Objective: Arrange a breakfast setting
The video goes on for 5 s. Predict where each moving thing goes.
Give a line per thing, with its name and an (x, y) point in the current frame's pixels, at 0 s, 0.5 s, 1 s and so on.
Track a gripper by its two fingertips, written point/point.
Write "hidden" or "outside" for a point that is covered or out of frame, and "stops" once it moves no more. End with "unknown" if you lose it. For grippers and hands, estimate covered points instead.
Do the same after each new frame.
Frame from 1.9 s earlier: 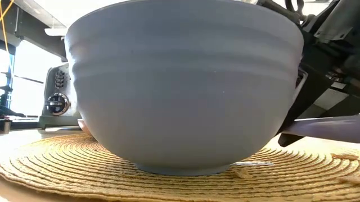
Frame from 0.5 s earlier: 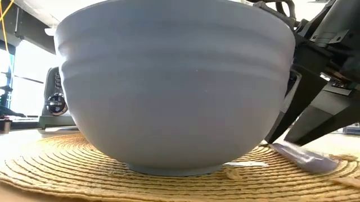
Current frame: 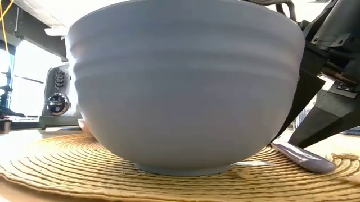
purple-handled knife: (295, 154) (298, 154) (299, 154) (298, 153) (300, 154) (307, 154) (307, 154) (308, 154) (310, 154) (313, 155) (314, 155)
large gray bowl: (184, 83) (190, 83) (193, 83) stops
right gripper: (268, 143)/(291, 148) (273, 138)/(292, 145) (277, 136)/(290, 142) (278, 140)/(285, 142) (279, 140)/(285, 143) (282, 130)/(289, 131) (282, 134)/(288, 135) (281, 137)/(289, 139) (282, 140)/(292, 143) (282, 143)/(294, 148) (283, 133)/(294, 135)

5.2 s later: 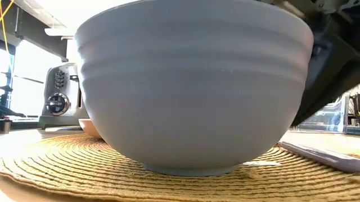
left gripper: outside outside outside outside (132, 65)/(143, 53) (131, 68)/(142, 58) (131, 69)/(141, 61) (133, 69)/(142, 62) (134, 71)/(141, 66) (135, 72)/(140, 69) (135, 71)/(139, 69)
right gripper: (283, 126)/(292, 126) (239, 76)/(250, 76) outside outside (247, 59)/(259, 65) (249, 67)/(260, 72) (250, 73)/(261, 79) (249, 77)/(260, 82) (249, 81)/(261, 87) (251, 90)/(262, 96) (254, 95)/(263, 100)

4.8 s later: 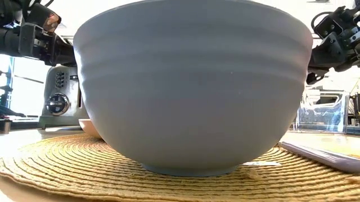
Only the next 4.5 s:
left gripper: (135, 73)/(139, 71) (135, 69)/(139, 67) (136, 65)/(139, 63) (136, 62)/(139, 60) (135, 63)/(139, 60) stops
right gripper: (253, 97)/(263, 102) (254, 92)/(263, 97) (255, 88)/(262, 93) (256, 84)/(261, 88) (255, 83)/(261, 88) (255, 82)/(260, 87) (253, 79)/(260, 83) (250, 70)/(258, 76) stops

